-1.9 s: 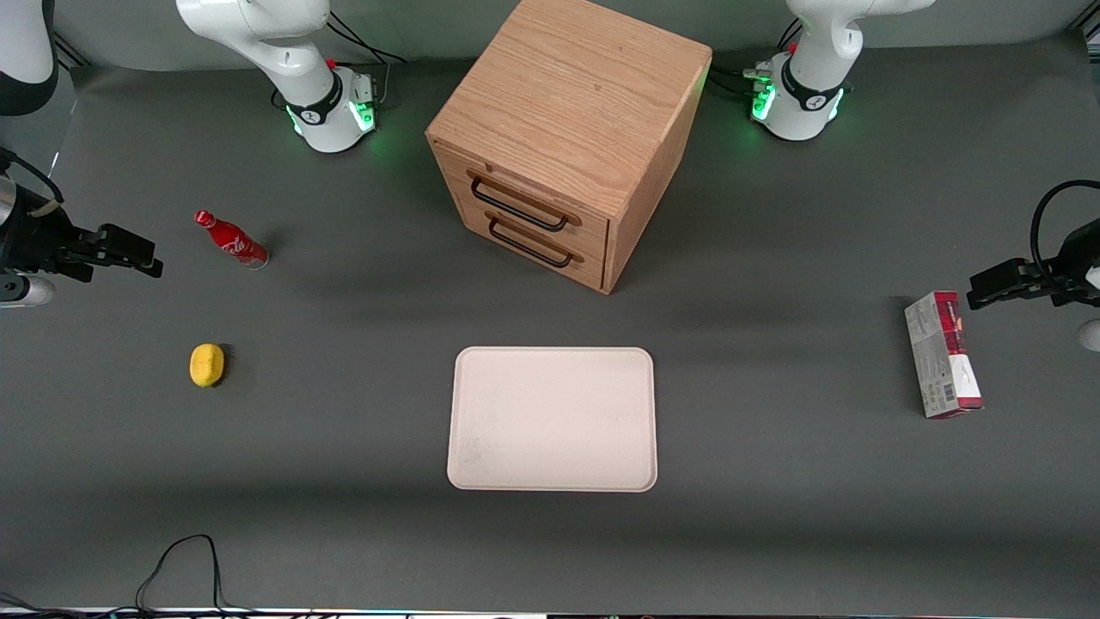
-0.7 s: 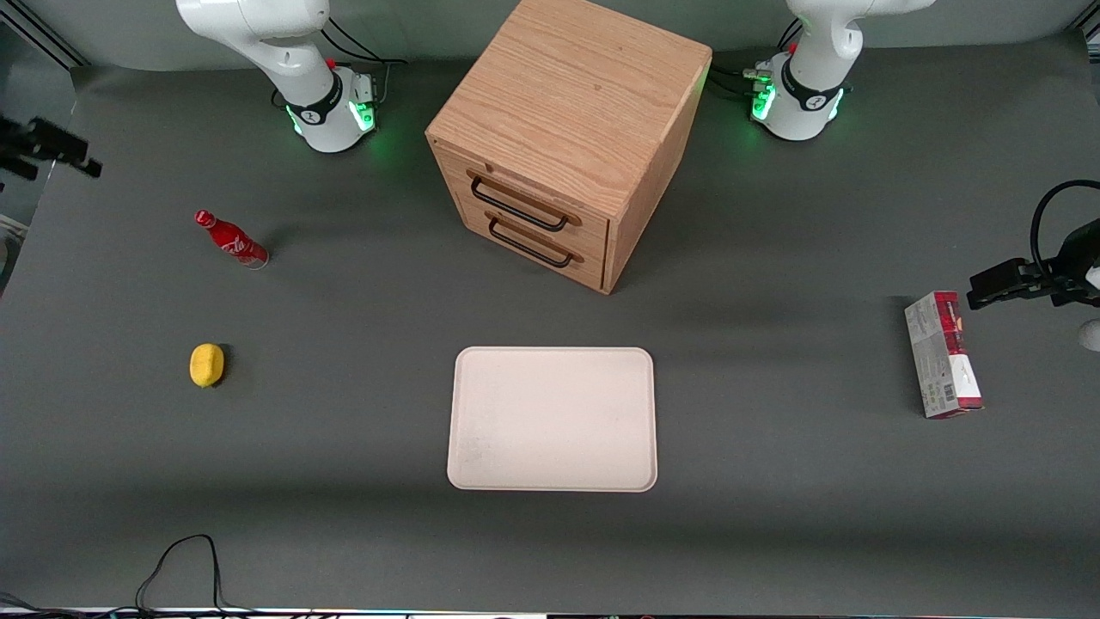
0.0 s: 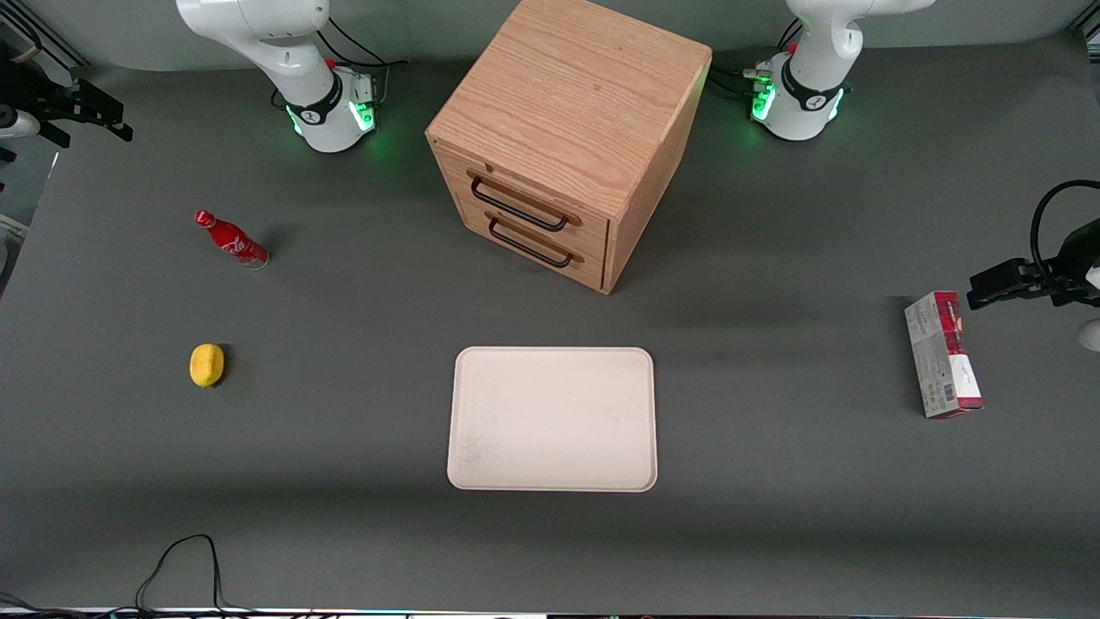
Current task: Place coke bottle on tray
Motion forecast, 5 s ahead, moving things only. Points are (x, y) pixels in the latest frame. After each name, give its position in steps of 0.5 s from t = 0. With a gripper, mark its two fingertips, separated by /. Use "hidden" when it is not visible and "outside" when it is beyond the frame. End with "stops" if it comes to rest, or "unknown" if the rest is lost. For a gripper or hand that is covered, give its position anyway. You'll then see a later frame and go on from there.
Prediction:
red coke bottle: (236, 242) (236, 242) (236, 242) (236, 242) (236, 242) (236, 242) (235, 242) (233, 241) (177, 227) (191, 253) (204, 279)
gripper: (73, 144)/(130, 138) (92, 151)/(145, 144) (141, 194)/(189, 187) (172, 222)/(216, 217) (186, 224)/(227, 219) (190, 229)/(231, 224) (207, 231)/(222, 229) (200, 227)/(215, 225) (123, 204)/(141, 201) (23, 142)/(47, 139) (76, 223)/(101, 216)

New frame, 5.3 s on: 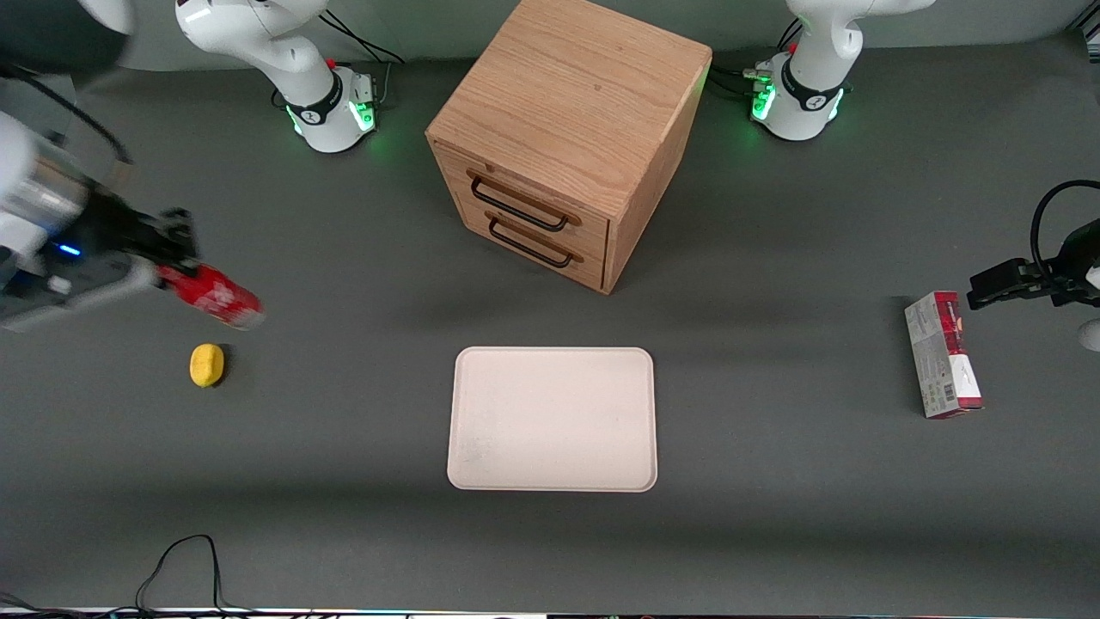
red coke bottle: (213, 296) (304, 336) (394, 376) (453, 408) (460, 426) (464, 435) stops
gripper: (166, 280)/(192, 271) (327, 320)/(351, 309) (394, 348)/(416, 336) (433, 411)/(452, 401) (446, 428)/(463, 419) (451, 434)/(468, 424) (436, 442)/(481, 420) (384, 389)/(445, 363) (264, 314)/(336, 295) (130, 301)/(198, 297) (104, 277)/(169, 275)

